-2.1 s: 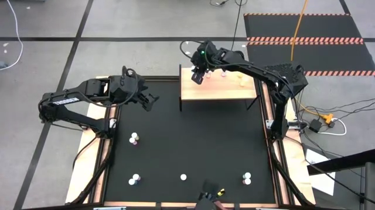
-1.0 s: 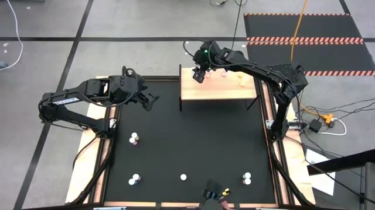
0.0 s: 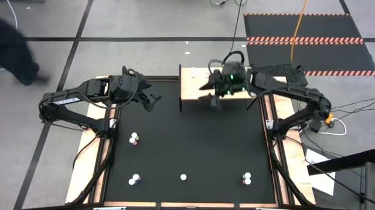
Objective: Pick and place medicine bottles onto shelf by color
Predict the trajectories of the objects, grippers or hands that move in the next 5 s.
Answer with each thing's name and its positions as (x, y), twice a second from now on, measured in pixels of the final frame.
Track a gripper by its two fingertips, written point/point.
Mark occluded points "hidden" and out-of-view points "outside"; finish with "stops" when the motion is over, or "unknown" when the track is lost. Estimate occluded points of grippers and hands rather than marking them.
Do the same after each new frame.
left gripper: (151, 86)/(162, 97) (155, 86)/(163, 98) (158, 89)/(165, 104) (178, 95)/(179, 113) (181, 97)/(181, 116) (182, 95)/(182, 114) (182, 91)/(182, 110) (176, 92)/(178, 109) (154, 95)/(160, 110) (143, 99)/(150, 111) (145, 103)/(149, 113)
right gripper: (199, 89)/(198, 99) (206, 107)/(202, 114) (195, 125)/(193, 135) (199, 146)/(196, 155) (227, 157)/(229, 169) (236, 166)/(236, 178) (238, 170)/(233, 179) (230, 155)/(227, 169) (207, 136)/(206, 149) (206, 125)/(204, 135) (222, 115)/(221, 125)

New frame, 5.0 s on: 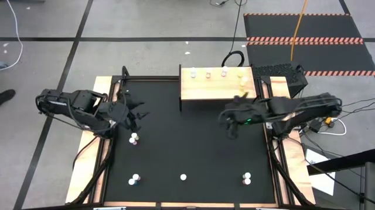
left gripper: (145, 103)/(149, 113) (148, 108)/(152, 118) (152, 114)/(154, 123) (143, 125)/(145, 133) (127, 139)/(128, 147) (124, 155)/(125, 164) (122, 168)/(124, 178) (128, 167)/(132, 178) (137, 166)/(138, 177) (142, 165)/(140, 178) (145, 165)/(140, 179)
right gripper: (222, 115)/(221, 125) (199, 131)/(200, 142) (176, 147)/(178, 158) (159, 150)/(162, 161) (145, 145)/(149, 155) (143, 157)/(149, 167) (142, 164)/(148, 174) (150, 144)/(151, 157) (169, 127)/(169, 140) (185, 127)/(183, 138) (193, 127)/(190, 137)

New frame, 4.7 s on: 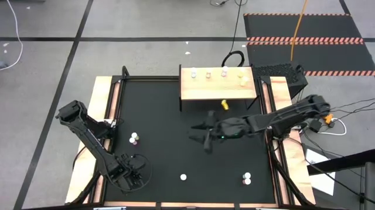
purple bottle with white cap: hidden hidden hidden hidden (172, 157) (179, 147) (180, 143) (181, 135) (181, 127) (182, 124) (182, 123)
left gripper: (145, 164)/(141, 178) (145, 165)/(140, 179) (145, 166)/(139, 179) (158, 157)/(153, 171) (175, 147)/(172, 159) (180, 143)/(178, 150) (181, 139)/(179, 147) (181, 129)/(179, 141) (181, 120)/(179, 135) (181, 119)/(179, 131) (182, 119)/(179, 130)
right gripper: (191, 127)/(189, 137) (194, 127)/(192, 137) (196, 128)/(194, 137) (190, 138)/(189, 147) (181, 147)/(181, 157) (179, 142)/(178, 153) (179, 140)/(178, 148) (179, 134)/(178, 142) (179, 128)/(179, 135) (179, 126)/(178, 132) (178, 126)/(177, 131)

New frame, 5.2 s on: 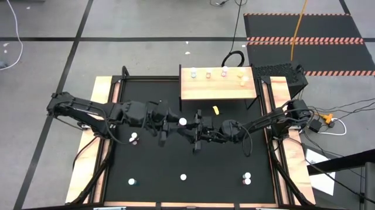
purple bottle with white cap: (182, 123) (192, 138) hidden hidden hidden hidden hidden hidden (203, 94) (220, 81) (228, 77)
left gripper: (182, 119)/(179, 130) (184, 117)/(185, 125) (175, 118)/(177, 125) (167, 118)/(169, 125) (161, 122)/(164, 128) (161, 122)/(163, 128) (161, 122)/(163, 128) (160, 122)/(162, 128) (160, 119)/(162, 124) (169, 104)/(170, 110) (171, 97)/(173, 103)
right gripper: (178, 125)/(177, 131) (192, 113)/(189, 122) (188, 120)/(185, 130) (185, 128)/(181, 137) (185, 131)/(180, 139) (186, 133)/(182, 138) (185, 131)/(182, 135) (186, 130)/(185, 136) (199, 96)/(196, 103) (219, 76)/(215, 81) (229, 72)/(224, 75)

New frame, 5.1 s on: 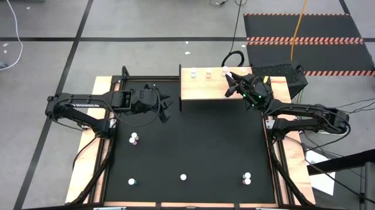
right gripper: (230, 72)/(226, 75) (229, 75)/(224, 78) (227, 75)/(223, 78) (227, 75)/(223, 78) (228, 75)/(223, 78) (228, 75)/(223, 78) (228, 73)/(222, 77) (230, 73)/(224, 78) (237, 66)/(231, 71) (229, 76)/(224, 83) (206, 110)/(207, 120)

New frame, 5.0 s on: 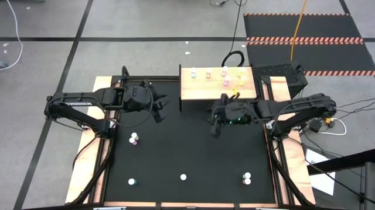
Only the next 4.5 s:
small bottle with white cap: (183, 177) (183, 177) (183, 177) (183, 177) (183, 177) (183, 177) (183, 177) (183, 177) (183, 176) (191, 164)
left gripper: (167, 95)/(169, 101) (159, 104)/(162, 110) (153, 107)/(155, 114) (151, 113)/(153, 120) (158, 133)/(160, 139) (165, 153)/(166, 158) (167, 151)/(168, 156) stops
right gripper: (206, 110)/(207, 120) (196, 130)/(193, 138) (200, 151)/(198, 159) (199, 157)/(199, 166) (190, 164)/(194, 174) (181, 171)/(189, 182) (180, 171)/(187, 181) (180, 172)/(185, 180) (181, 173)/(185, 178) (189, 161)/(193, 167)

